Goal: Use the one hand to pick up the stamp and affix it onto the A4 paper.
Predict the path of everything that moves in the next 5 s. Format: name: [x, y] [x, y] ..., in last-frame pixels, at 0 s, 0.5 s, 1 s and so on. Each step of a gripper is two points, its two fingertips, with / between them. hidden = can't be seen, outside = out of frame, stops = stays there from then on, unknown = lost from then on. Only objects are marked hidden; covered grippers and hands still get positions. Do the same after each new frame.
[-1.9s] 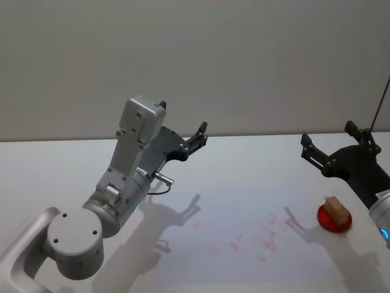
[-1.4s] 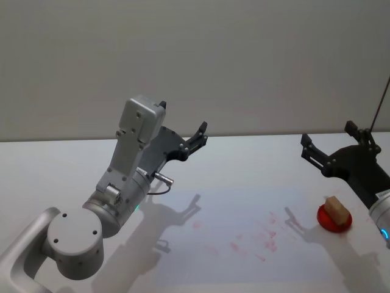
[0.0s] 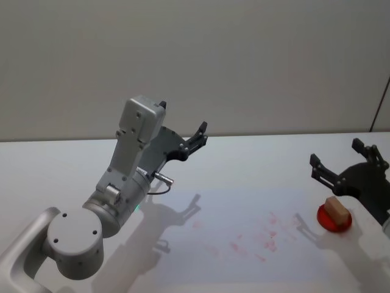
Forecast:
wooden block stamp: [336, 211] [336, 211] [336, 211] [336, 211] [336, 211] [336, 211] [336, 211] [336, 211] [337, 211] [335, 209] [322, 193]
robot's right gripper: [313, 161]/[353, 145] [322, 177]/[361, 163] [325, 194]/[363, 180] [324, 205]/[361, 191] [324, 211]/[360, 199] [321, 215]/[356, 203] [323, 214]/[347, 206] [331, 213]/[339, 211] [331, 214]/[340, 211] [331, 214]/[340, 211] [317, 197]/[325, 194]

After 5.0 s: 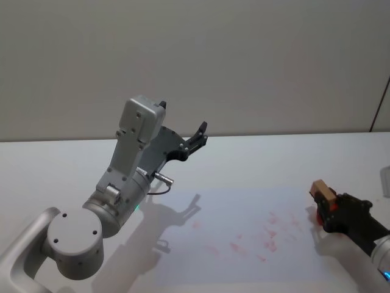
wooden block stamp: [322, 193] [294, 189] [264, 206] [252, 217] [252, 220] [253, 220] [252, 201] [274, 197] [301, 198] [325, 201] [334, 209]
robot's right gripper: [317, 197]/[325, 194] [288, 194]/[296, 190] [260, 210]/[267, 206] [248, 221]/[255, 216] [247, 226]/[254, 221] [249, 227]/[255, 222] [247, 206]/[254, 202] [258, 190]/[265, 185] [293, 194]/[301, 189] [323, 208]/[330, 203] [333, 217]/[341, 213]

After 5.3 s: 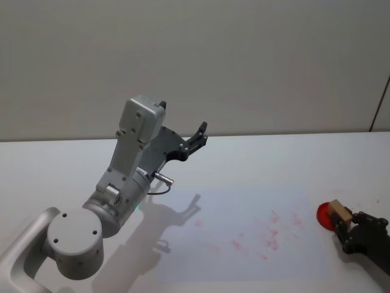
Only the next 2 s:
robot's right gripper: [334, 218]/[341, 214] [331, 218]/[338, 214] [324, 220]/[342, 211] [314, 206]/[348, 191] [313, 191]/[348, 177]

